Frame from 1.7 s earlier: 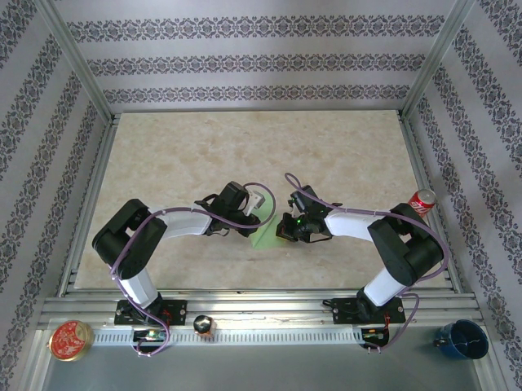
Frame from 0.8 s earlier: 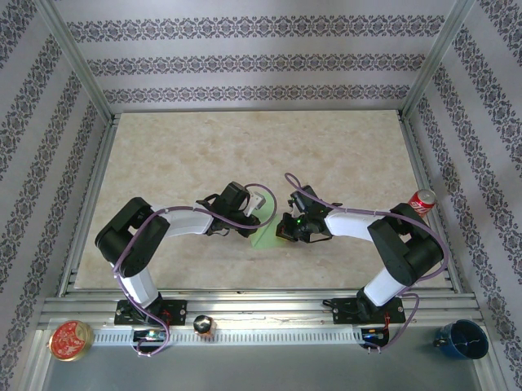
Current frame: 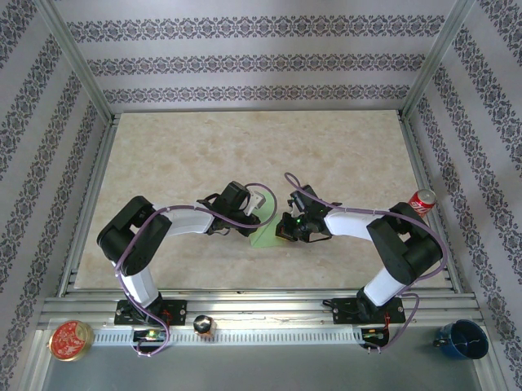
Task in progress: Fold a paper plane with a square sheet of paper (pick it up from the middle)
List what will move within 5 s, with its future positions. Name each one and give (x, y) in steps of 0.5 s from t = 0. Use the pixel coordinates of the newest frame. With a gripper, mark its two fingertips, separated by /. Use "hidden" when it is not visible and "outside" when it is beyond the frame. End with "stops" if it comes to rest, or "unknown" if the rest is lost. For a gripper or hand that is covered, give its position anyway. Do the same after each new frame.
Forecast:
robot's right gripper: (277, 235)/(277, 235) (277, 235)/(277, 235) (273, 233)/(274, 233) (271, 237)/(271, 238) (271, 238)/(271, 238) (271, 238)/(271, 238) (271, 229)/(271, 229) (264, 219)/(264, 219) (264, 221)/(265, 221) (268, 220)/(268, 220) (273, 219)/(273, 219)

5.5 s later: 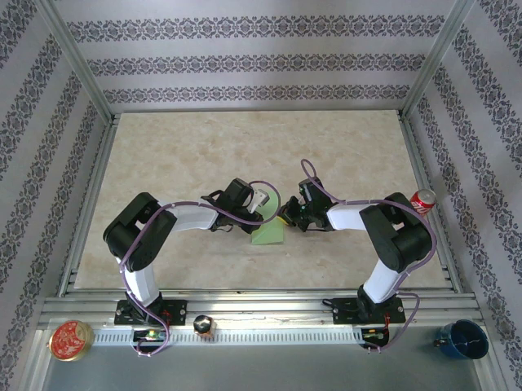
robot's left gripper: (259, 221)/(260, 222) (259, 221)/(260, 222) (259, 221)/(260, 222) (259, 221)/(260, 222) (251, 210)/(259, 214) (263, 220)/(264, 220) (265, 233)/(266, 233) (265, 237)/(265, 237) (263, 239)/(263, 239) (262, 237)/(263, 237) (257, 237)/(258, 237)

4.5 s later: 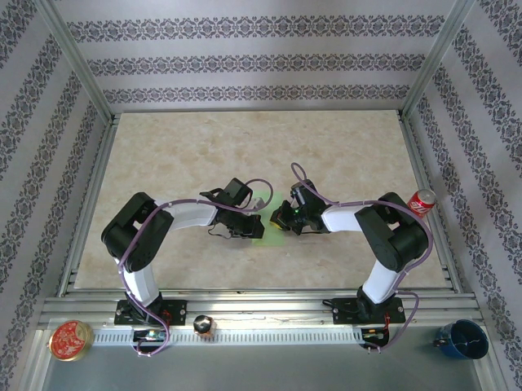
robot's left gripper: (262, 237)/(263, 237) (257, 237)/(258, 238) (254, 239)/(255, 239) (251, 237)/(251, 237) (265, 235)/(265, 235) (260, 240)/(261, 240) (257, 243)/(258, 243) (251, 246)/(251, 246) (268, 224)/(268, 224) (261, 234)/(261, 234) (260, 236)/(260, 236)

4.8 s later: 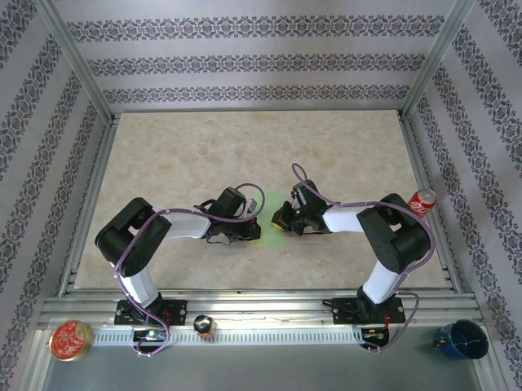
robot's left gripper: (260, 236)/(260, 236) (260, 236)/(260, 236) (259, 236)/(260, 236) (259, 236)/(259, 236) (258, 237)/(258, 237) (266, 226)/(266, 226) (269, 226)/(269, 226) (267, 229)/(267, 229) (264, 231)/(264, 231) (267, 233)/(268, 233) (257, 241)/(258, 241)
robot's right gripper: (273, 222)/(273, 222) (266, 226)/(266, 227) (281, 214)/(282, 214) (273, 213)/(273, 213) (274, 219)/(275, 219) stops

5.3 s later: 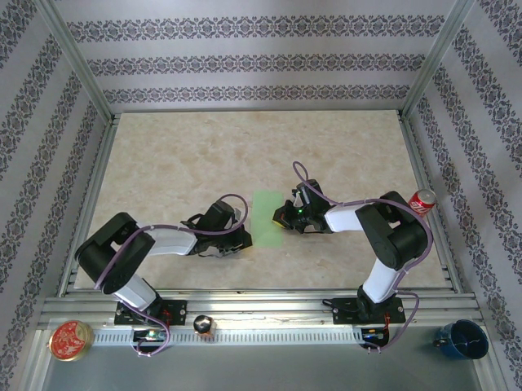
robot's left gripper: (251, 244)/(252, 244) (264, 223)/(264, 223) (259, 234)/(259, 234) (259, 234)/(259, 234) (259, 234)/(259, 234) (257, 236)/(258, 235) (261, 220)/(262, 220) (255, 228)/(256, 228) stops
robot's right gripper: (274, 219)/(274, 220) (274, 219)/(274, 220) (273, 221)/(274, 221) (264, 228)/(264, 228) (280, 216)/(281, 217) (282, 212)/(282, 212) (281, 221)/(283, 222) (277, 228)/(281, 231) (272, 238)/(277, 242) stops

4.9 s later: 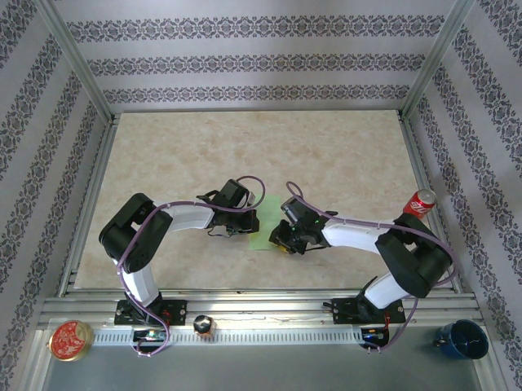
light green paper: (264, 222) (265, 222) (266, 222) (271, 214) (278, 204) (307, 195) (292, 208) (278, 217) (275, 217) (272, 217) (269, 217)
robot's left gripper: (257, 230)/(257, 229) (257, 230)/(258, 230) (257, 230)/(258, 230) (257, 230)/(258, 230) (245, 210)/(255, 210) (212, 205)/(238, 205) (195, 204)/(222, 203) (198, 207)/(225, 206) (216, 213)/(240, 212) (229, 222)/(247, 220) (235, 222)/(249, 219)
robot's right gripper: (272, 242)/(279, 246) (268, 224)/(276, 230) (268, 219)/(274, 225) (270, 216)/(271, 217) (278, 204)/(279, 204) (309, 186)/(310, 186) (285, 199)/(285, 199) (256, 214)/(269, 213) (280, 218)/(286, 220) (278, 222)/(281, 224) (274, 222)/(277, 224)

